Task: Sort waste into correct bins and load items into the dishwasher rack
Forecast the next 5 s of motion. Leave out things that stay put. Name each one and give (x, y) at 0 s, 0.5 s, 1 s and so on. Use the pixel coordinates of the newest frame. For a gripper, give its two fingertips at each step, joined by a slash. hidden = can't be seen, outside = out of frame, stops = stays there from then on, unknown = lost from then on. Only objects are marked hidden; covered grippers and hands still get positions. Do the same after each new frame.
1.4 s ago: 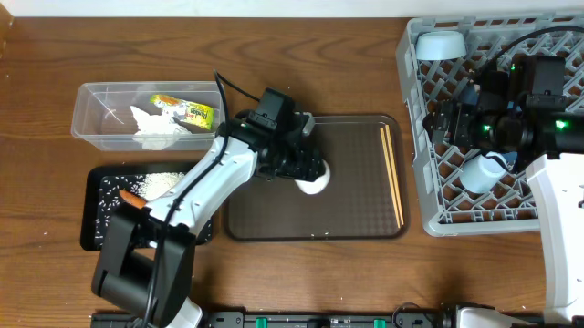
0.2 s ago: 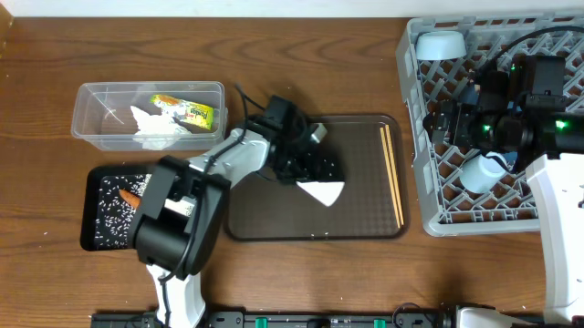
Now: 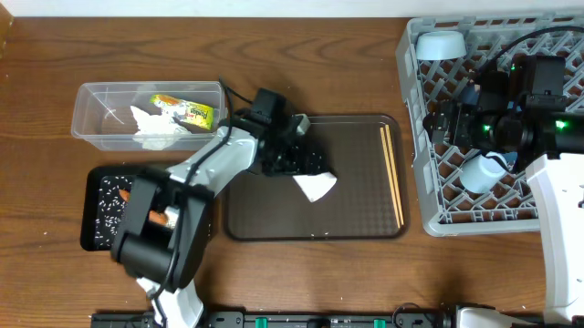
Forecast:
pale pink cup: (314, 181) (315, 190) (316, 198) (316, 207) (313, 215) (312, 218) (311, 220) (313, 223) (319, 222) stops
robot's left gripper: (293, 169)/(327, 169) (256, 162)/(297, 162) (258, 169)/(298, 161) (281, 204)/(310, 201) (282, 216)/(309, 217) (292, 215)/(314, 220) (295, 221)/(314, 225) (306, 226)/(321, 231) (309, 227)/(318, 230) (310, 227)/(319, 230) (314, 228)/(317, 229)

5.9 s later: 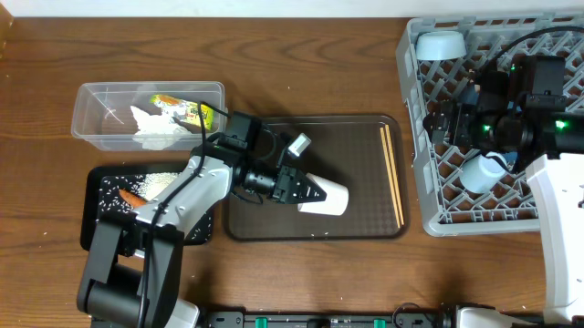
pale pink cup: (325, 196) (326, 196) (328, 189) (343, 174) (360, 158) (355, 159) (350, 158) stops
robot's left gripper: (326, 198)/(326, 198) (326, 197)/(326, 197) (328, 191)/(328, 191) (343, 169)/(343, 169) (361, 156)/(361, 156) (355, 156)/(355, 156) (348, 149)/(348, 149) stops
robot's right gripper: (424, 122)/(469, 129) (424, 122)/(469, 129) (424, 122)/(469, 128) (395, 150)/(427, 159) (364, 161)/(392, 168) (360, 168)/(381, 164) (355, 178)/(373, 162) (352, 175)/(367, 154) (344, 181)/(354, 161) (344, 179)/(353, 161) (347, 175)/(356, 158)

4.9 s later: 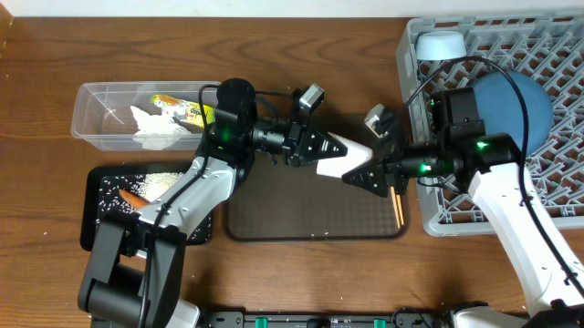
pale pink cup: (345, 157) (348, 159) (334, 121) (312, 58) (290, 29) (299, 67) (304, 91) (305, 99) stops
robot's left gripper: (347, 151)/(348, 150) (346, 153)/(347, 152) (342, 160)/(343, 158) (342, 175)/(343, 173) (342, 175)/(343, 173) (339, 151)/(342, 147) (314, 101)/(332, 80) (285, 94)/(327, 87) (294, 97)/(329, 101) (299, 99)/(331, 99) (304, 110)/(335, 110)
robot's right gripper: (345, 176)/(354, 158) (349, 175)/(358, 159) (353, 171)/(363, 156) (369, 153)/(374, 146) (369, 168)/(395, 148) (380, 167)/(414, 148) (386, 166)/(422, 148) stops

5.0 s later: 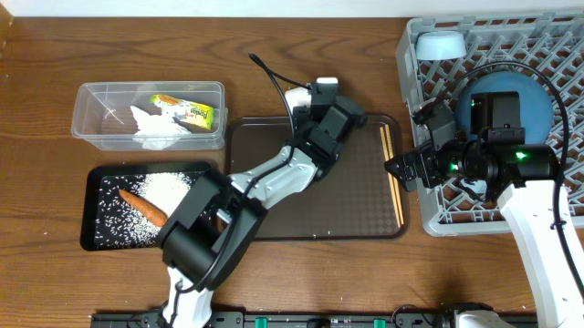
pale pink cup: (304, 99) (304, 99) (304, 99) (304, 99) (302, 94) (299, 88) (298, 91) (298, 95) (297, 98) hidden hidden
robot's left gripper: (304, 108)/(337, 108) (304, 113)/(305, 113) (314, 92)/(345, 91) (312, 109)/(350, 107) (300, 113)/(335, 112) (308, 110)/(309, 110) (301, 80)/(330, 85) (286, 68)/(325, 73) (293, 86)/(332, 95) (285, 86)/(324, 94) (279, 85)/(318, 92)

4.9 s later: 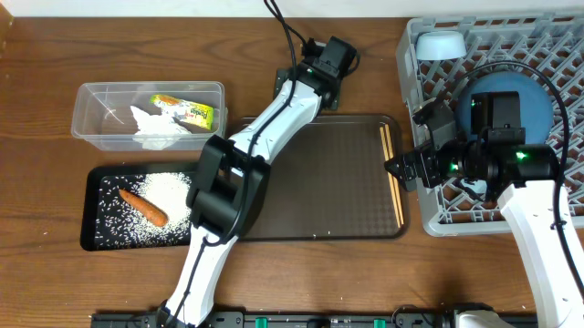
pale pink cup: hidden hidden (289, 96) (289, 93) (287, 91) (290, 90) (292, 88) hidden (278, 73) (295, 87) (325, 113)
robot's left gripper: (281, 83)/(319, 91) (273, 89)/(302, 95) (276, 91)/(297, 96) (278, 91)/(295, 96) (280, 92)/(292, 95) (285, 93)/(287, 93) (285, 92)/(286, 92) (283, 93)/(284, 93) (262, 78)/(263, 78) (277, 85)/(277, 85) (311, 117)/(311, 117)

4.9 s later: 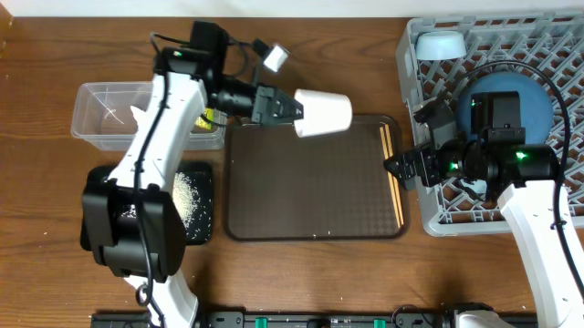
pale pink cup: (323, 113) (331, 114) (344, 121) (350, 126) (352, 124) (383, 110) (452, 87) (451, 104) (450, 121) (451, 128) (453, 129)
robot's left gripper: (308, 115)/(309, 115) (316, 112)/(316, 112) (336, 124)/(336, 124) (342, 128)/(342, 128) (339, 124)/(340, 128) (277, 103)/(281, 104) (277, 135)/(287, 137) (255, 148)/(280, 145) (255, 151)/(287, 146) stops
robot's right gripper: (384, 163)/(420, 148) (375, 147)/(389, 123) (362, 152)/(371, 121) (351, 148)/(356, 125) (350, 144)/(356, 126) (378, 130)/(391, 119) (444, 102)/(470, 103) (451, 124)/(478, 128) (443, 132)/(469, 136) stops

